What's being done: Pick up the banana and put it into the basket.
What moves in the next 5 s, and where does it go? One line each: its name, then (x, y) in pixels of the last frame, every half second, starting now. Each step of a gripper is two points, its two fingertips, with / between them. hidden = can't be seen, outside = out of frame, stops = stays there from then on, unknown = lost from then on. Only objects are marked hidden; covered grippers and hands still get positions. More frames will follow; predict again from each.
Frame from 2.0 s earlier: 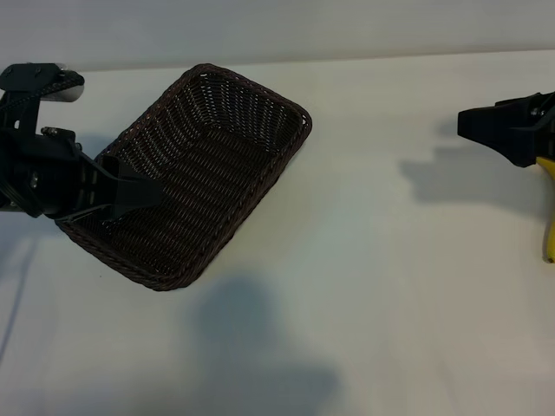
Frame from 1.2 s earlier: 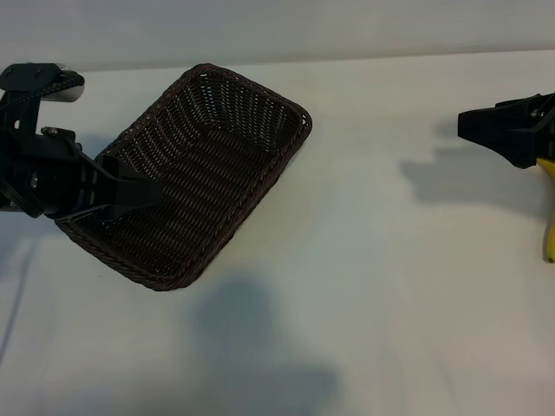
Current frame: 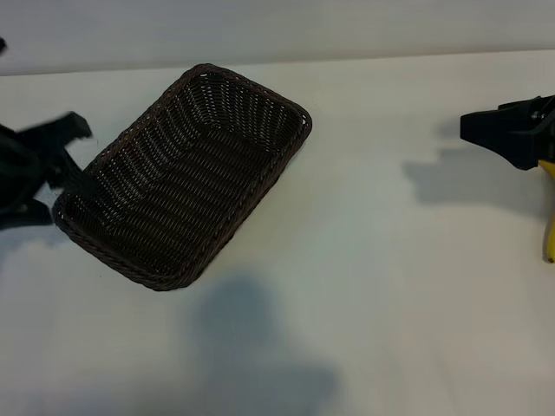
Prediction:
dark brown wicker basket: (185, 177) (185, 177) (185, 177) (185, 177) (185, 177) (185, 177) (185, 177) (185, 176) (188, 173) (192, 168) (214, 144)
robot's left gripper: (50, 214)/(89, 187) (45, 231)/(82, 196) (70, 247)/(105, 213) (79, 253)/(113, 221) (88, 253)/(120, 222) (94, 272)/(122, 240) (96, 262)/(122, 231) (102, 269)/(123, 243) (115, 259)/(123, 248) (113, 250)/(122, 240) (120, 201)/(130, 192)

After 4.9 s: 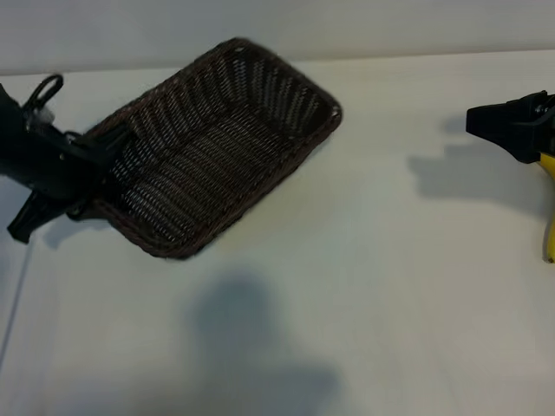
dark brown wicker basket: (207, 149) (235, 130) (239, 143) (255, 167) (266, 184) (270, 189) (271, 193) stops
robot's left gripper: (117, 215)/(126, 206) (122, 168)/(133, 162) (133, 150)/(144, 148) (161, 168)/(172, 167) (172, 179)/(183, 178) (177, 186)/(188, 185) (179, 189)/(190, 188) (166, 196)/(200, 191) (155, 194)/(190, 190) (143, 162)/(180, 157) (111, 120)/(151, 119)

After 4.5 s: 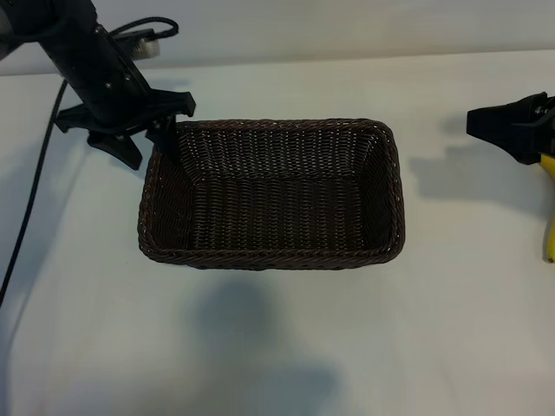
robot's left gripper: (142, 161)/(179, 157) (108, 118)/(148, 118) (31, 99)/(76, 109) outside/(15, 111) (20, 104)/(64, 103) (1, 116)/(51, 118) outside outside outside outside outside
robot's right gripper: (429, 144)/(461, 132) (429, 144)/(461, 132) (429, 144)/(461, 132) (429, 144)/(461, 132) (429, 145)/(461, 133) (430, 154)/(462, 143) (430, 155)/(462, 144) (430, 155)/(462, 144) (430, 154)/(462, 144) (451, 147)/(487, 136) (487, 154)/(529, 148)

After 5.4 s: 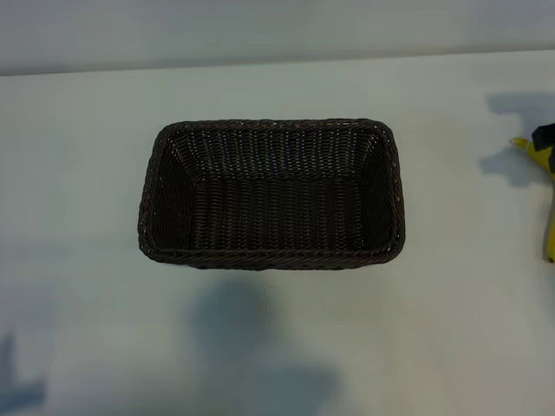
yellow banana: (551, 192) (551, 192) (551, 192) (546, 190) (531, 170) (516, 149) (458, 139) (354, 139) (316, 155) (288, 173) (286, 177)
robot's right gripper: (518, 174)/outside (527, 190)/outside (519, 190)/outside (512, 212)/(549, 211) (527, 183)/outside (525, 156)/outside (414, 186)/(441, 174) (317, 187)/(340, 167) (268, 210)/(277, 180) (260, 222)/(269, 194) (258, 224)/(267, 197)

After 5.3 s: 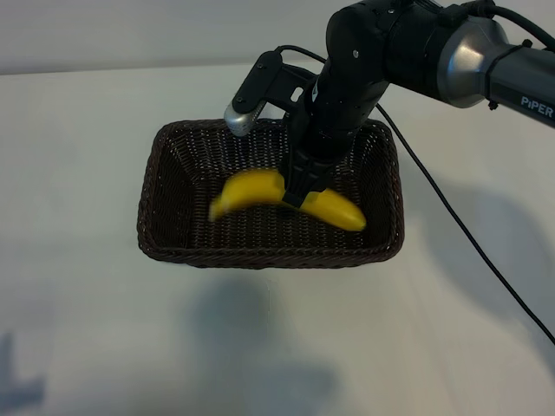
robot's right gripper: (255, 228)/(267, 192) (266, 204)/(283, 163) (356, 126)/(386, 97) (491, 82)/(536, 78) (504, 100)/(549, 93) (547, 159)/outside outside outside outside outside outside

